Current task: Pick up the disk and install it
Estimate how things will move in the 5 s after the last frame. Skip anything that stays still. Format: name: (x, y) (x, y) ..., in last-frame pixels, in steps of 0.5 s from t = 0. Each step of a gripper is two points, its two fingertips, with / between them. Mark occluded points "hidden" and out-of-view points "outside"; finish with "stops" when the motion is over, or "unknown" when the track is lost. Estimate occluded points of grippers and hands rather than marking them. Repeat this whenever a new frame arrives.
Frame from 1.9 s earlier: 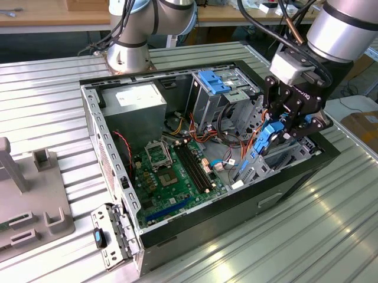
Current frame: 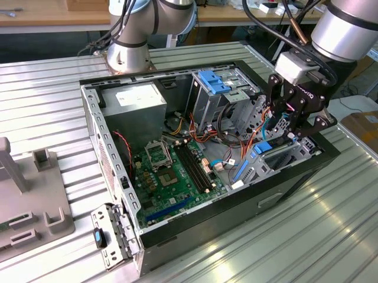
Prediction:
gripper: (272, 127)/(284, 139) (275, 126)/(286, 139) (277, 125)/(289, 137) (277, 125)/(289, 137) (277, 125)/(289, 137) (278, 124)/(290, 137) (283, 117)/(296, 129) (284, 116)/(296, 129) (283, 115)/(295, 127) (282, 110)/(294, 122) (289, 107)/(301, 118)

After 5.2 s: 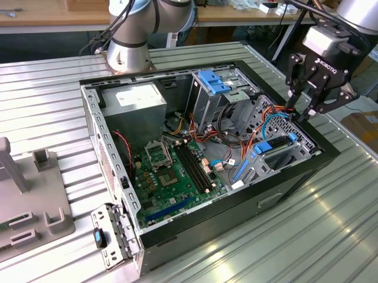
gripper: (292, 106)/(304, 117) (296, 105)/(309, 116) (297, 105)/(310, 115) (297, 104)/(310, 115) (297, 104)/(310, 115) (296, 104)/(311, 114) (296, 105)/(311, 113) (295, 105)/(311, 113) (294, 106)/(311, 111) stops

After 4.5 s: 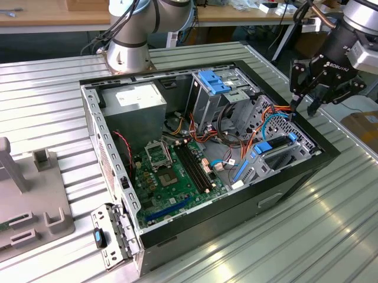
gripper: (294, 106)/(310, 110) (294, 106)/(310, 110) (295, 106)/(311, 109) (298, 105)/(313, 108) (298, 105)/(313, 107) (297, 105)/(311, 106) (295, 105)/(310, 107) (294, 106)/(307, 107) (290, 104)/(304, 105) stops

